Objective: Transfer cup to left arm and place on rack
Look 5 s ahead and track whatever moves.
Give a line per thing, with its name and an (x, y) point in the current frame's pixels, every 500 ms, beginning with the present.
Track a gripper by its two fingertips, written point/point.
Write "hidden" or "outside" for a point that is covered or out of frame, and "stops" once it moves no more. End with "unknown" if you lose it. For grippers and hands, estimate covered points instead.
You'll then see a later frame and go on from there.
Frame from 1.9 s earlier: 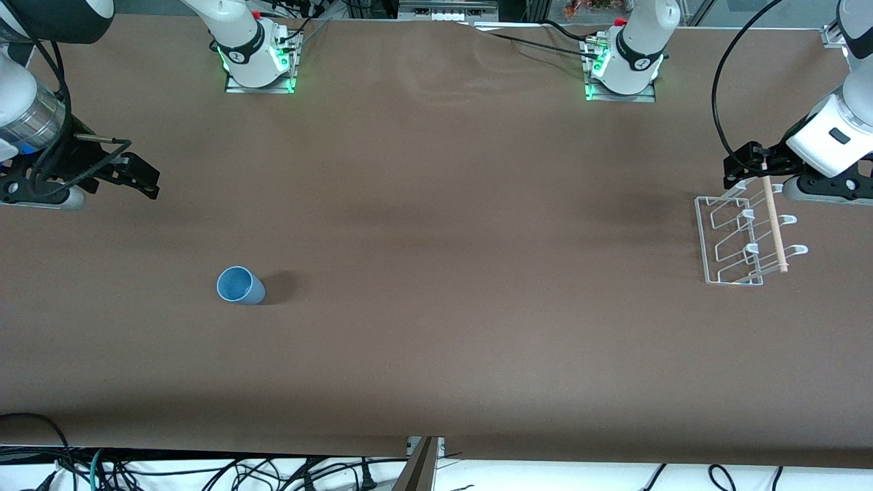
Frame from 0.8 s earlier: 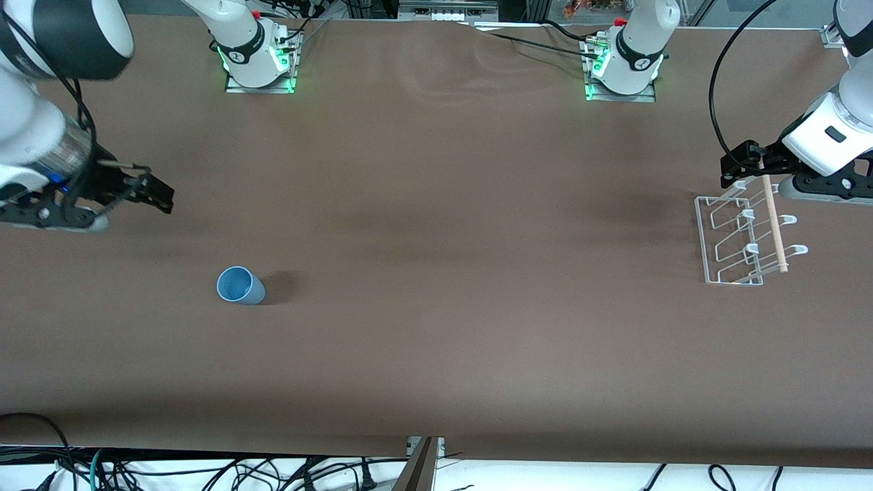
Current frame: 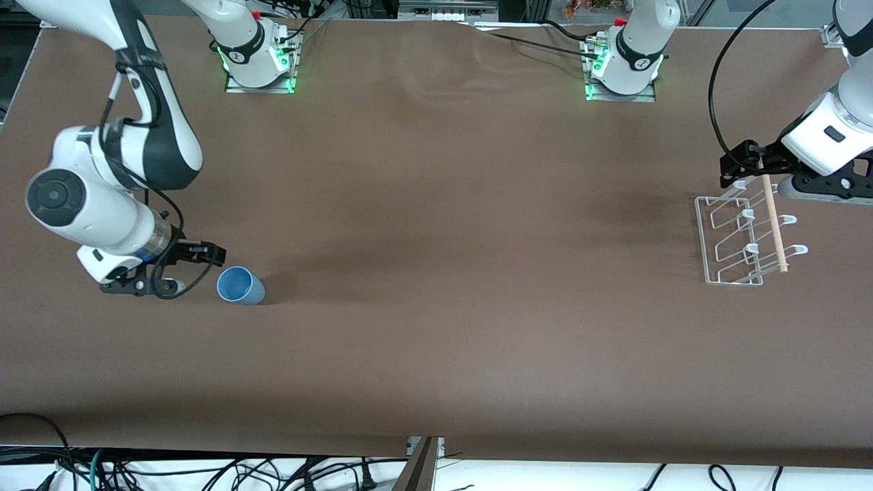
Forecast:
blue cup: (241, 286) (241, 286) (241, 286) (241, 286) (272, 283) (346, 276) (420, 268) (477, 256) (502, 236) (509, 231) (510, 230)
robot's left gripper: (723, 183)/(778, 188) (722, 183)/(777, 188) (722, 182)/(777, 187) (722, 182)/(777, 187) (722, 182)/(776, 187) (703, 177)/(756, 184) (662, 174)/(704, 197) (636, 196)/(666, 235) (597, 209)/(618, 256) (559, 211)/(572, 259) (529, 217)/(543, 265)
robot's right gripper: (176, 260)/(218, 262) (188, 273)/(228, 274) (201, 278)/(236, 279) (219, 281)/(226, 281) (244, 287)/(246, 288) (328, 280)/(330, 280) (416, 267)/(418, 268) (459, 252)/(461, 253) (486, 228)/(488, 229) stops

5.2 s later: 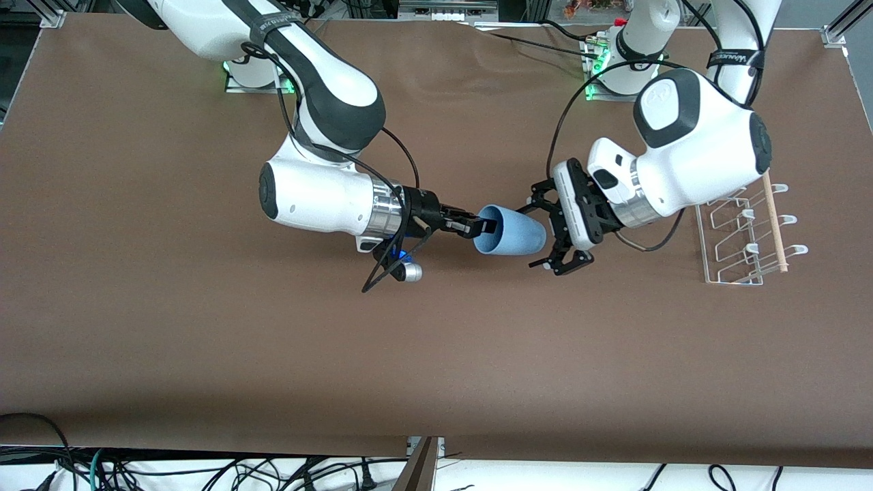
blue cup: (510, 230) (509, 230) (523, 225) (539, 219) (569, 213) (640, 208) (723, 205) (788, 208) (777, 218) (771, 224) (766, 225)
robot's left gripper: (518, 215)/(531, 263) (509, 217)/(518, 256) (510, 218)/(518, 256) (516, 211)/(523, 248) (574, 195)/(581, 232) (645, 189)/(656, 224) (737, 181)/(757, 215) (777, 194)/(801, 226) (769, 204)/(791, 233) (765, 211)/(786, 238) (760, 213)/(782, 240)
robot's right gripper: (492, 226)/(493, 226) (492, 225)/(494, 226) (484, 226)/(496, 232) (433, 237)/(457, 255) (321, 245)/(350, 256) (200, 263)/(245, 264) (130, 239)/(183, 239) (86, 213)/(143, 216) (72, 210)/(130, 210) stops

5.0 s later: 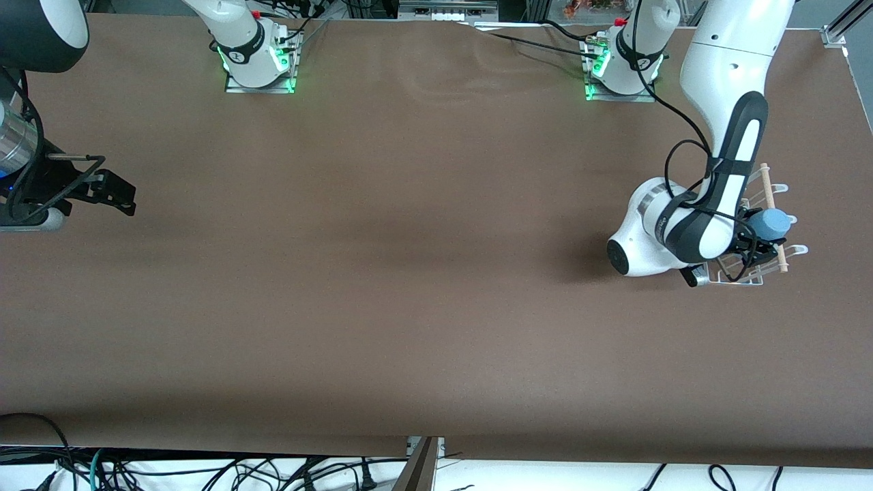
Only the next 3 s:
blue cup: (765, 225) (772, 229) (736, 255) stops
robot's left gripper: (760, 213)/(781, 239) (765, 217)/(787, 243) (759, 215)/(785, 247) (758, 215)/(786, 248) (732, 202)/(776, 227) (712, 186)/(764, 206) (704, 179)/(757, 195)

